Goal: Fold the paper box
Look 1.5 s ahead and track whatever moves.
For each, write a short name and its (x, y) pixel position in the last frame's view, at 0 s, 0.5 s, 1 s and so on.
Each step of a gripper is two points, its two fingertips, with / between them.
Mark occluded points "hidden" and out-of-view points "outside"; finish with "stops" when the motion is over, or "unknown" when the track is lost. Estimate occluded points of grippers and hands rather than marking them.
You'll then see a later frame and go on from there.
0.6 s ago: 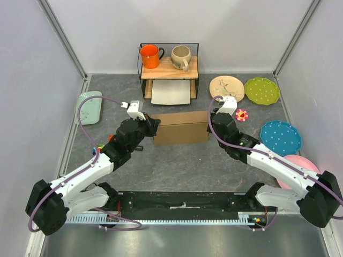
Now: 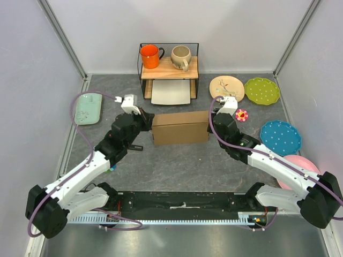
brown cardboard box: (181, 128) (181, 127) (180, 134) (178, 135)
robot's left gripper: (153, 114)/(153, 114) (155, 119)/(155, 119) (149, 145)/(152, 145) (139, 145)/(146, 143)
robot's right gripper: (210, 118)/(211, 118) (211, 120)/(212, 120) (212, 150)/(215, 150) (209, 144)/(221, 145)

